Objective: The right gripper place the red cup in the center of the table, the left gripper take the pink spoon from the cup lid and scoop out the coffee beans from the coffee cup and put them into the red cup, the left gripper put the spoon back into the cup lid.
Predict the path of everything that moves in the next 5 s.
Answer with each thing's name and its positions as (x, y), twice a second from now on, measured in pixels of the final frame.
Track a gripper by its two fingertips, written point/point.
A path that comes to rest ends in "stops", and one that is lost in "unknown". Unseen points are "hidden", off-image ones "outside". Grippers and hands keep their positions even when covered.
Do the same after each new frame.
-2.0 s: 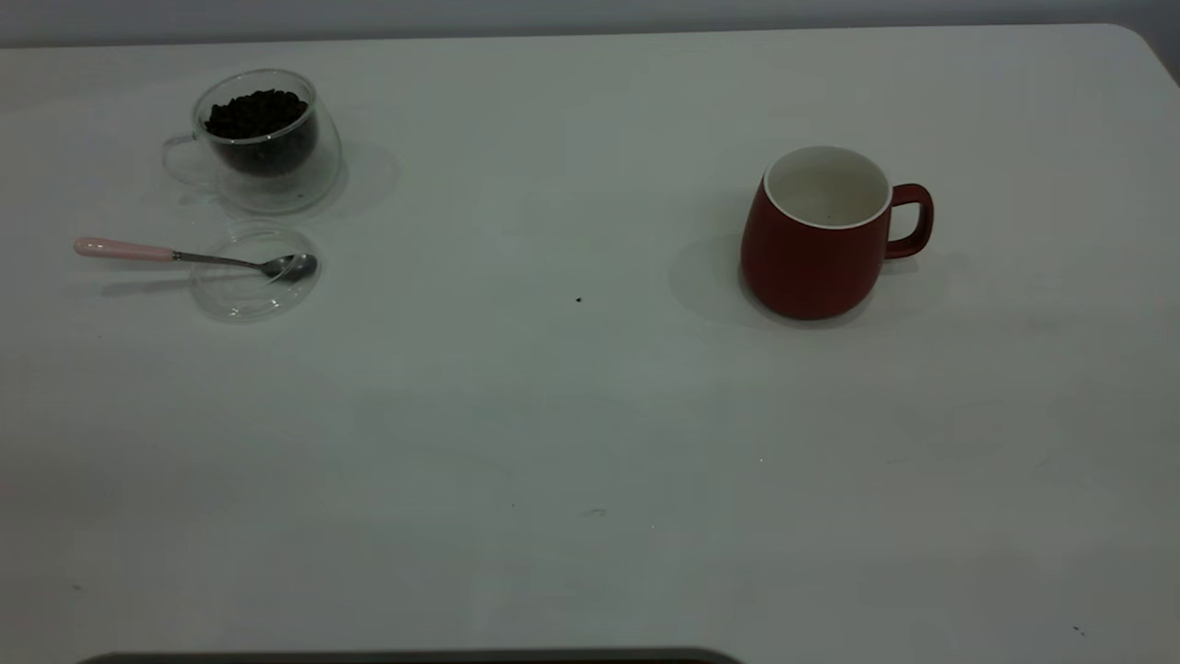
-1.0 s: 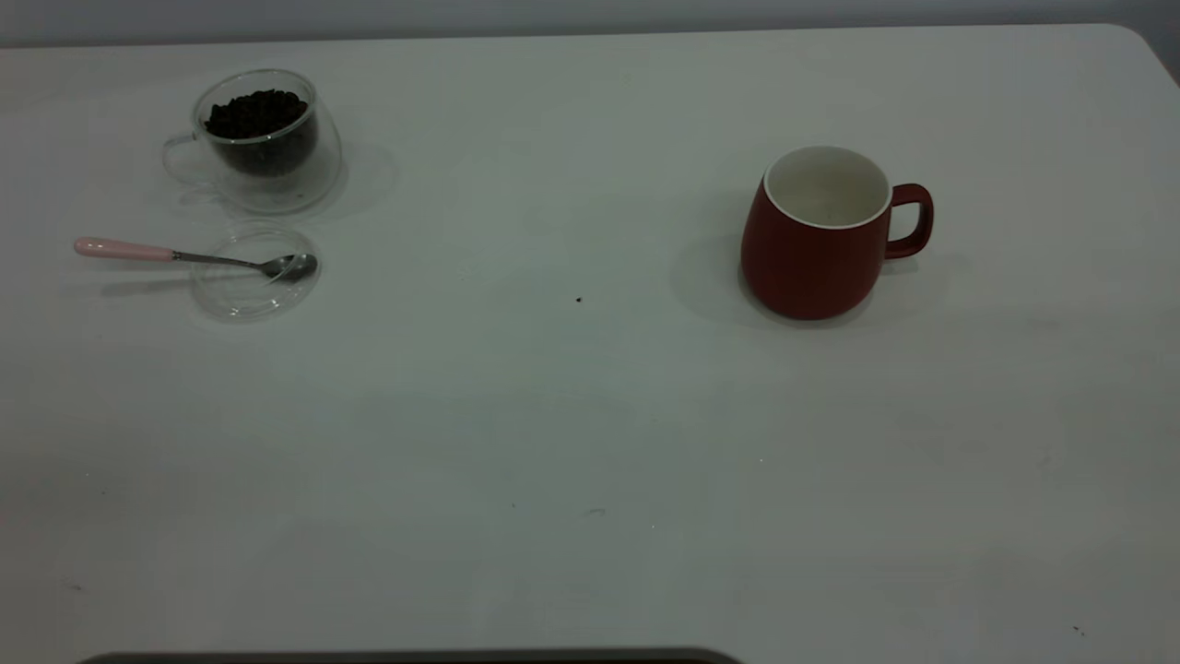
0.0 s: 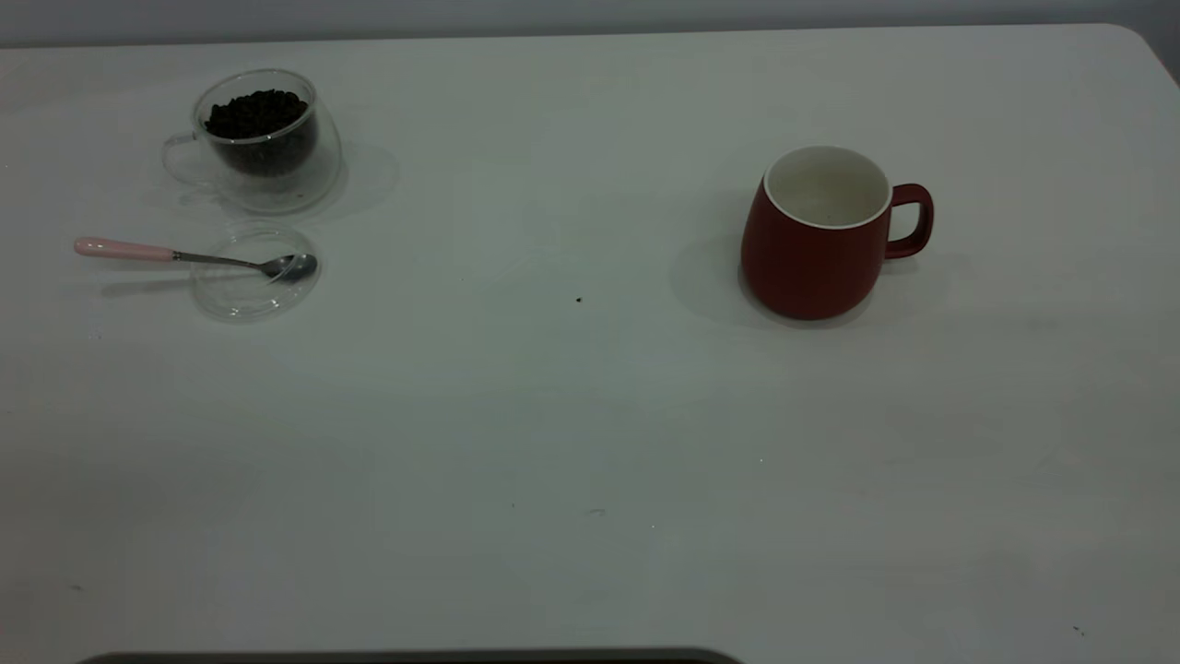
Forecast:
red cup: (826, 232) (826, 232) (826, 232) (826, 232) (826, 232) (777, 227) (696, 218) (615, 209) (579, 205) stops
robot's right gripper: outside outside outside (986, 156)/(1009, 103) (933, 226)/(935, 164) (826, 259)/(833, 202) (648, 239)/(660, 180) (685, 112)/(728, 75) (1061, 231)/(1123, 207) outside outside

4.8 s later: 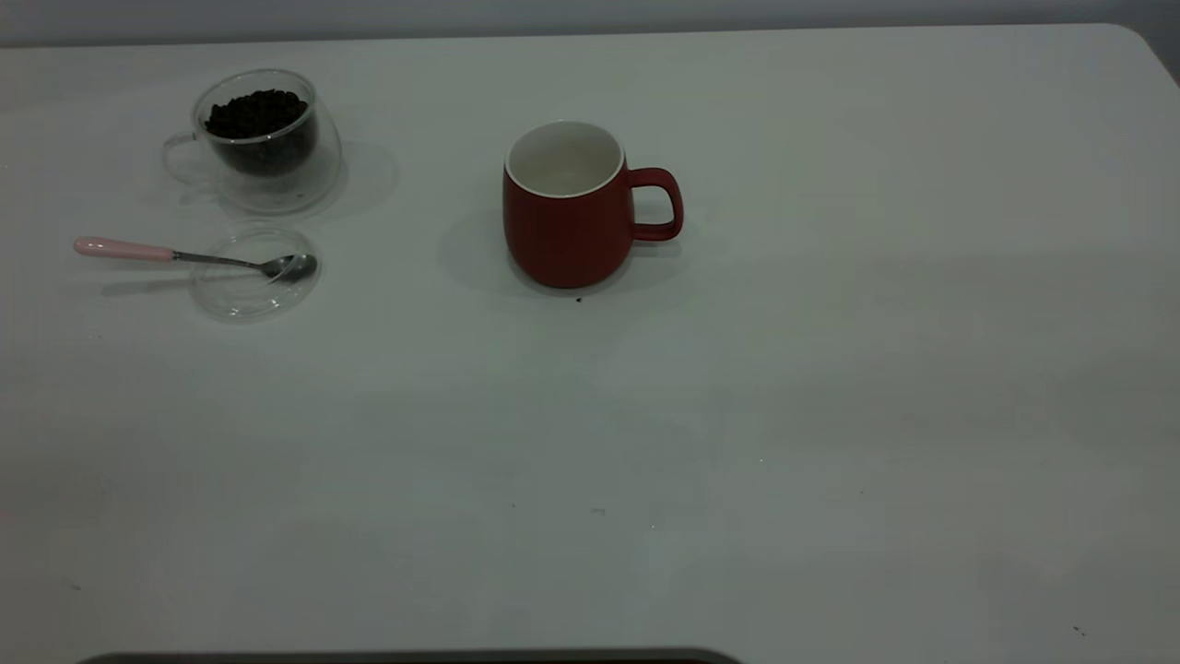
robot's left gripper: outside outside outside outside outside outside outside outside outside (30, 248)/(70, 208) (98, 265)/(131, 226)

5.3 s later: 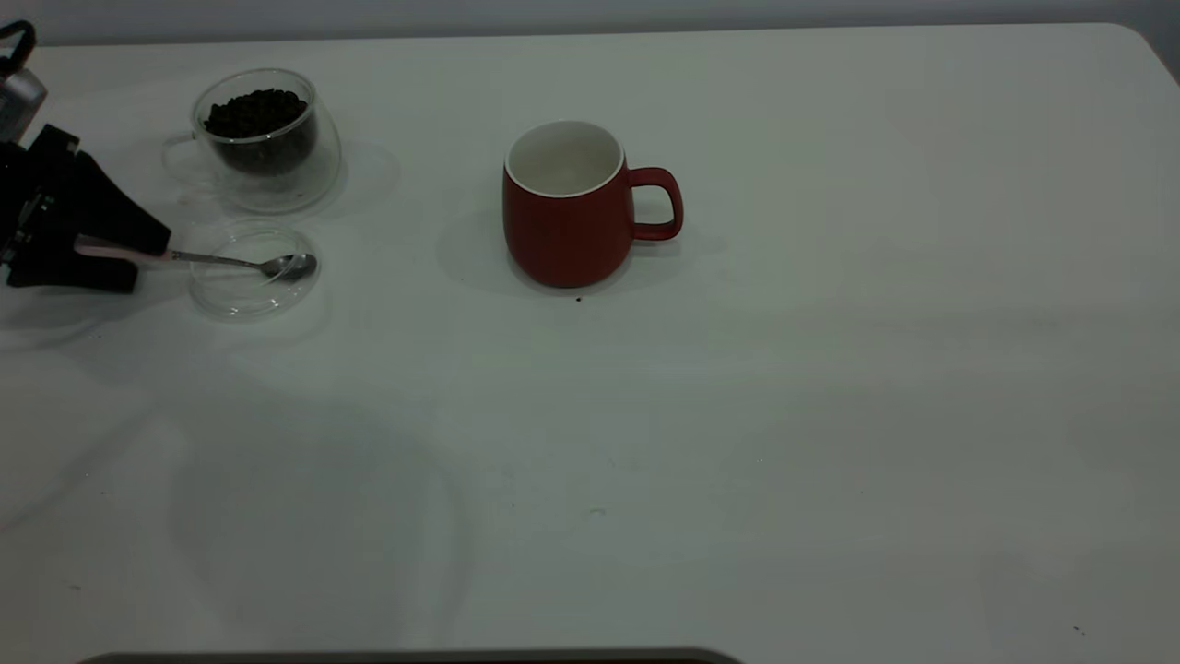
pink-handled spoon: (195, 258) (199, 256) (197, 253) (189, 234) (158, 140) (140, 41) (156, 91) (161, 99) (157, 96) (157, 85) (157, 66)
clear glass lid: (254, 273) (259, 269) (273, 261) (284, 255) stops
spoonful of coffee beans: (258, 111) (258, 111) (258, 111) (258, 111) (258, 111) (258, 111) (258, 108) (258, 104) (258, 100) (260, 91) (262, 69)
robot's left gripper: (135, 275)/(166, 238) (147, 259)/(168, 229) (160, 245)/(165, 236) (130, 213)/(135, 204) (111, 113)/(113, 103) (78, 15)/(83, 6) (115, 89)/(120, 80) (129, 105)/(133, 93) (112, 87)/(114, 74) (105, 82)/(107, 68) (106, 64)/(107, 51)

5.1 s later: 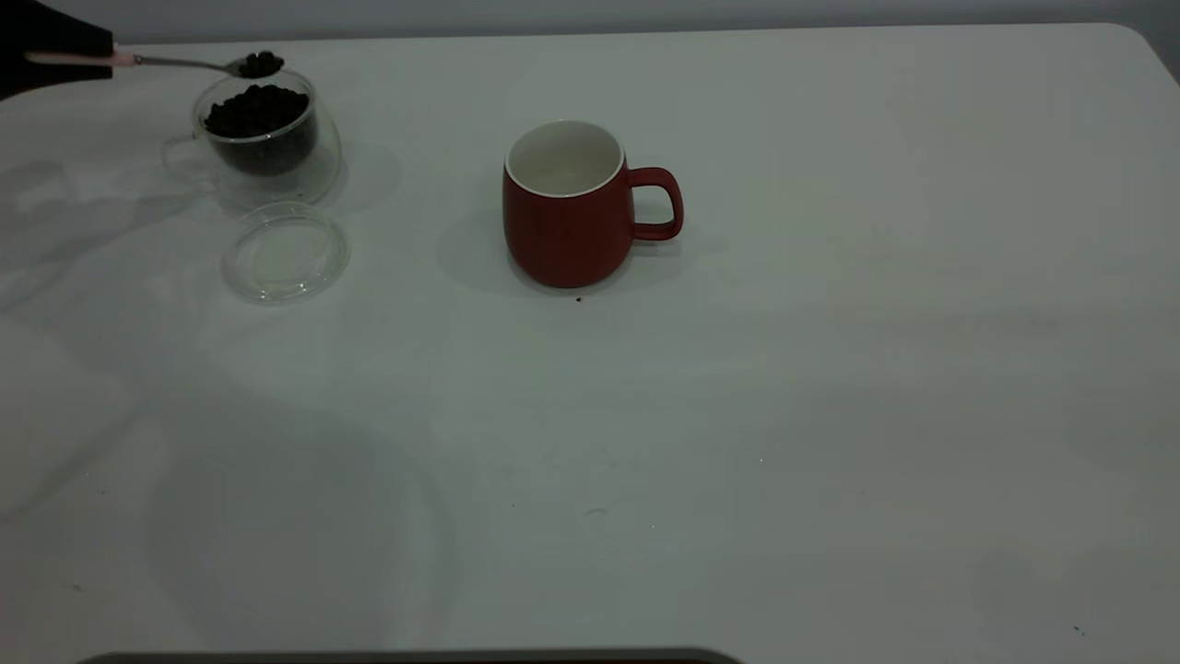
pink-handled spoon: (157, 63) (225, 49) (349, 46) (462, 77) (477, 95) (472, 101) (470, 11) hidden (124, 140) (186, 208) (223, 242)
spoonful of coffee beans: (262, 65) (326, 53) (448, 54) (560, 96) hidden hidden hidden hidden hidden hidden hidden
robot's left gripper: (106, 58)/(107, 44) (174, 45)/(175, 31) (316, 36)/(318, 22) (429, 65)/(433, 52) (442, 81)/(446, 71) (441, 84)/(444, 83) outside outside (71, 135)/(74, 127) (128, 203)/(132, 195) (175, 230)/(178, 221)

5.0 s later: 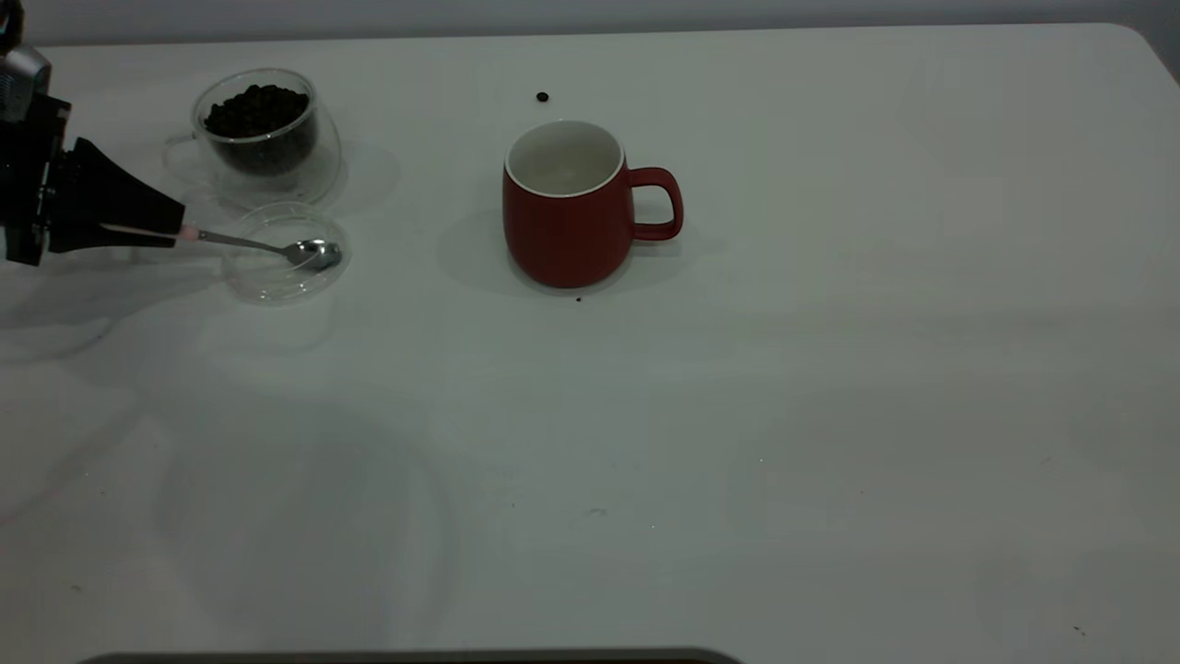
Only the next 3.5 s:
robot's left gripper: (174, 230)/(178, 222) (170, 241)/(182, 212) (94, 184)/(111, 139) outside outside outside outside outside

